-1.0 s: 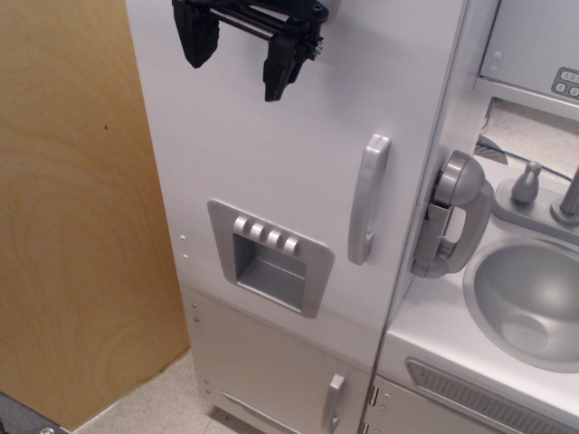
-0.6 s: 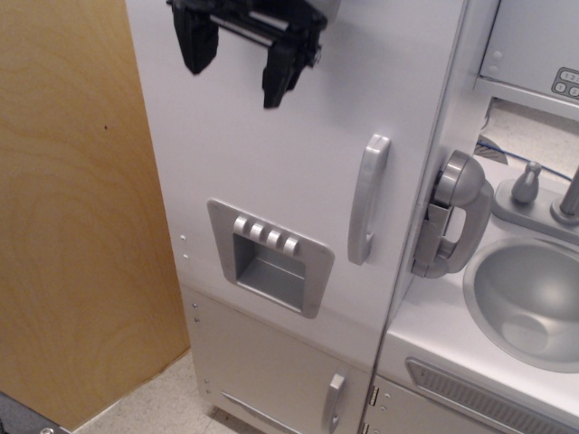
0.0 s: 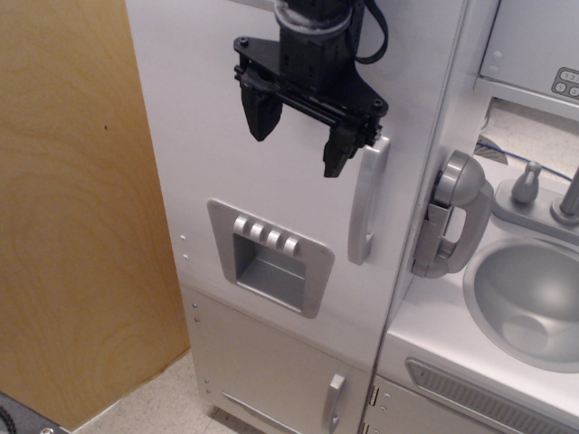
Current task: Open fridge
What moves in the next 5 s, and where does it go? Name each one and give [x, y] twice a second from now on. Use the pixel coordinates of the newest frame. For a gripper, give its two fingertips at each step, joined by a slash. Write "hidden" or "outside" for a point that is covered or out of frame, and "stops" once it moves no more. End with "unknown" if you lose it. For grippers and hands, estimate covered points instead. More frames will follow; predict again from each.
white fridge door with dispenser: [286, 156] [286, 156] [286, 156] [285, 157] [274, 167] [267, 173] [267, 173] [267, 173] [267, 173] [199, 181] [131, 189]
black robot gripper: [260, 140]/[330, 176] [290, 170]/[360, 207] [309, 179]/[375, 216] [330, 198]/[362, 216] [301, 214]/[330, 233] [297, 225]/[345, 273] [363, 255]/[428, 328] [412, 244]/[481, 313] [418, 198]/[487, 253] [305, 181]/[370, 234] [192, 163]/[253, 215]

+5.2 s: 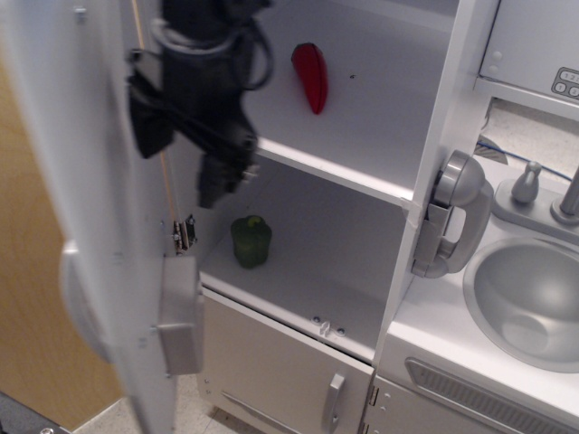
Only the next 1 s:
white fridge door with dispenser: [104, 192] [81, 201] [71, 190]
black robot gripper: [147, 156]/[206, 207] [95, 132]/[147, 179] [53, 107]/[108, 146]

